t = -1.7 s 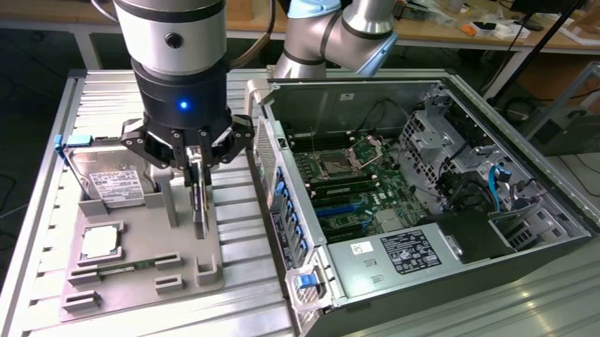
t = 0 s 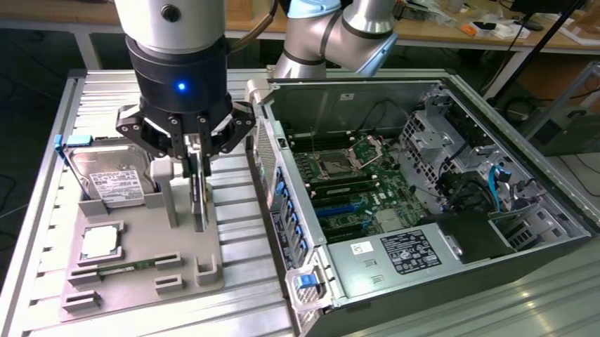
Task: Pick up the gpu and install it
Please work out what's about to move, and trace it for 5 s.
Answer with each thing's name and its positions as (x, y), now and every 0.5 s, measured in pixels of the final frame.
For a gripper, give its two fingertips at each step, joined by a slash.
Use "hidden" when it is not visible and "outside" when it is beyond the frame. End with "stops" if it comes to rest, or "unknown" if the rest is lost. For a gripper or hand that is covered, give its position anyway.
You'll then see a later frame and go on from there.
graphics card: (197, 186) (197, 184) (196, 181) (196, 179) (196, 176) (195, 172) (195, 168) (195, 164) (194, 159) (194, 154) (193, 150)
gripper: (205, 170)/(191, 171) (205, 167)/(190, 169) (205, 165)/(190, 166) (205, 162)/(190, 164) (204, 159)/(189, 161) (204, 156)/(189, 158) (204, 153)/(188, 154) (203, 149)/(188, 150) (203, 145)/(187, 146) (203, 141)/(187, 142) (202, 136)/(186, 137)

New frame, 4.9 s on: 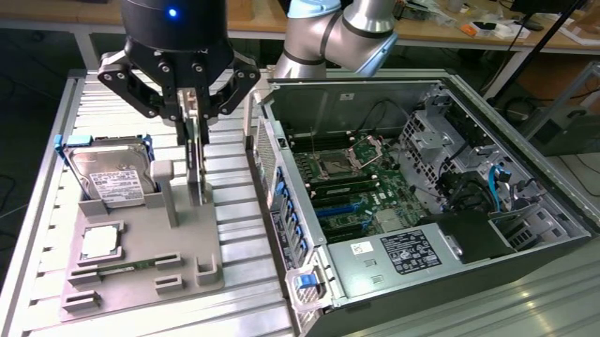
graphics card: (193, 151) (193, 149) (194, 147) (194, 145) (197, 145) (200, 144) (204, 144) (209, 143) (213, 143) (218, 143) (224, 142)
gripper: (202, 137)/(186, 138) (202, 133)/(185, 134) (202, 132)/(185, 133) (203, 132)/(186, 132) (205, 131)/(188, 132) (209, 131)/(193, 132) (214, 131)/(198, 132) (218, 131)/(202, 131) (223, 130)/(207, 131) (227, 130)/(211, 131) (232, 130)/(217, 130)

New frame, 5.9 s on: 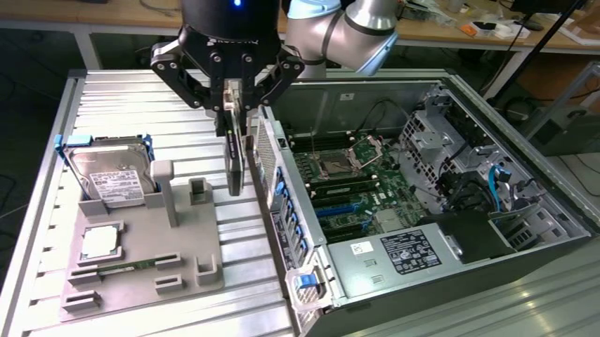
graphics card: (233, 141) (241, 141) (249, 140) (257, 140) (265, 140) (275, 139) (280, 139) (283, 139) (287, 139) (292, 138) (296, 138)
gripper: (240, 129)/(224, 130) (244, 129)/(229, 130) (249, 128)/(234, 129) (256, 128)/(241, 129) (267, 127)/(253, 128) (284, 126)/(270, 127) (284, 126)/(270, 127) (287, 126)/(273, 127) (292, 126)/(278, 126) (296, 125)/(282, 126) (301, 125)/(288, 126)

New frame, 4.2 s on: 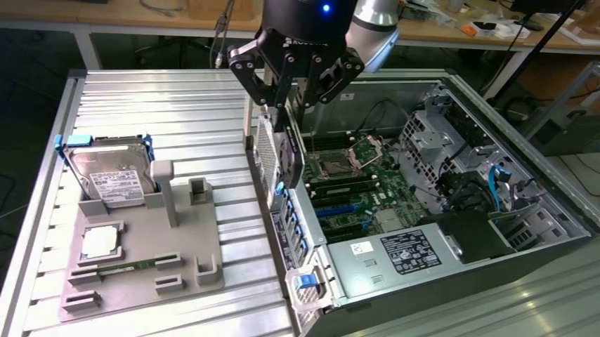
graphics card: (289, 139) (293, 138) (298, 138) (303, 137) (308, 137) (312, 137) (317, 137) (322, 137) (326, 136) (331, 136) (334, 135)
gripper: (293, 125)/(279, 126) (298, 125)/(284, 126) (303, 125)/(289, 125) (307, 124)/(294, 125) (313, 124)/(300, 125) (317, 124)/(304, 124) (321, 124)/(308, 124) (326, 123)/(313, 124) (330, 123)/(317, 124) (334, 123)/(321, 123) (338, 122)/(325, 123)

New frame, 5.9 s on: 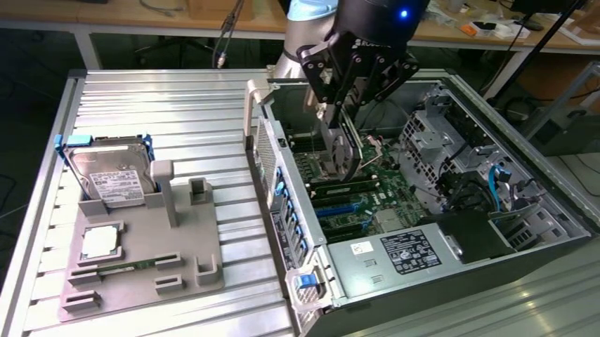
graphics card: (340, 135) (344, 135) (348, 134) (352, 134) (356, 134) (359, 134) (363, 133) (368, 133) (370, 132) (373, 132) (377, 132)
gripper: (344, 122)/(332, 123) (348, 122)/(335, 122) (352, 121)/(339, 122) (355, 121)/(343, 122) (361, 121)/(348, 121) (365, 121)/(353, 121) (369, 120)/(357, 121) (373, 120)/(361, 121) (376, 120)/(364, 120) (379, 120)/(368, 120) (383, 119)/(372, 120)

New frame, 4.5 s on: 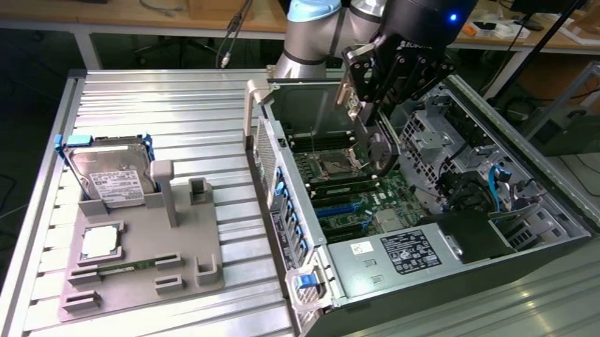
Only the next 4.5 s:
graphics card: (373, 132) (377, 132) (380, 132) (383, 131) (387, 131) (390, 131) (393, 131) (396, 130) (399, 130) (401, 129)
gripper: (379, 120)/(368, 120) (383, 119)/(372, 120) (386, 119)/(375, 120) (390, 119)/(379, 119) (393, 119)/(382, 119) (397, 118)/(386, 119) (401, 118)/(390, 119) (404, 118)/(393, 118) (406, 118)/(395, 118) (408, 118)/(398, 118)

